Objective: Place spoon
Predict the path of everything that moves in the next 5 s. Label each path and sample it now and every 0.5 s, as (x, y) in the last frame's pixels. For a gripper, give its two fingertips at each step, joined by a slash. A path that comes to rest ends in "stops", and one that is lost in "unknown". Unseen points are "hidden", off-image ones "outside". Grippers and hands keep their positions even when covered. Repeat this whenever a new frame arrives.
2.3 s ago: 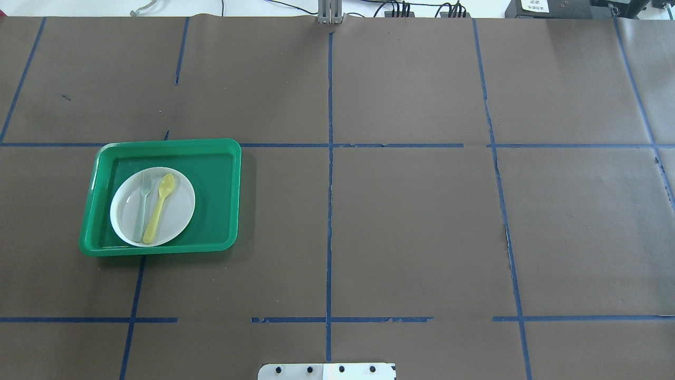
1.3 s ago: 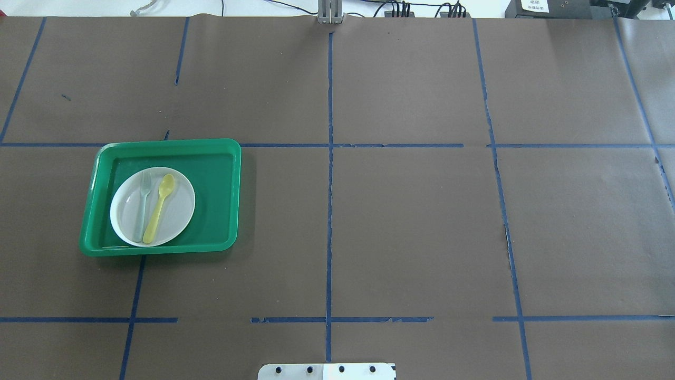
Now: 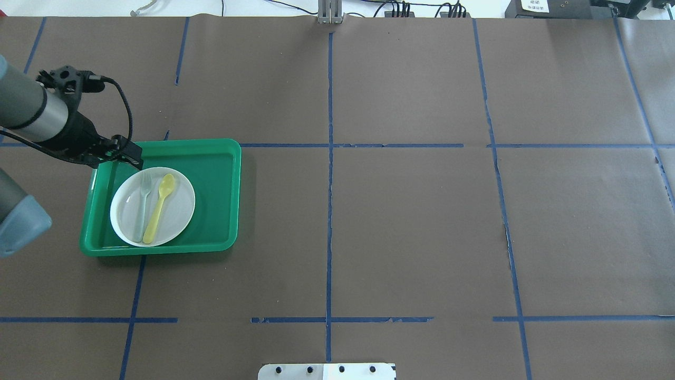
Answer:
yellow plastic spoon: (159, 208) (159, 208) (159, 208) (159, 208) (159, 208) (159, 208) (159, 208) (161, 206) (165, 196) (169, 186) (192, 188)
robot's left gripper: (100, 165)/(140, 167) (132, 190)/(168, 193) (148, 198)/(177, 200) (152, 201)/(176, 203) (152, 202)/(175, 205) (151, 205)/(173, 207) (156, 206)/(170, 207) (160, 205)/(166, 205) (154, 195)/(160, 195) (165, 185)/(171, 185) (193, 187)/(199, 186)

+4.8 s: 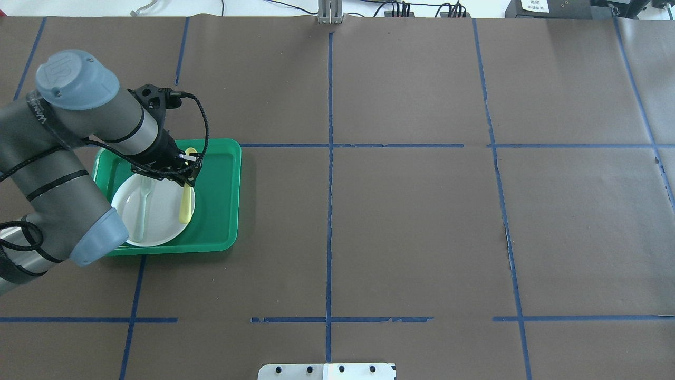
yellow plastic spoon: (188, 185) (198, 192) (206, 198) stops
robot's left gripper: (186, 184)/(192, 184) (198, 191)/(204, 191) (205, 197)/(211, 197) (210, 197)/(216, 197) (205, 196)/(223, 195) (191, 172)/(219, 171) (119, 110)/(163, 108) (24, 80)/(71, 90) outside outside outside

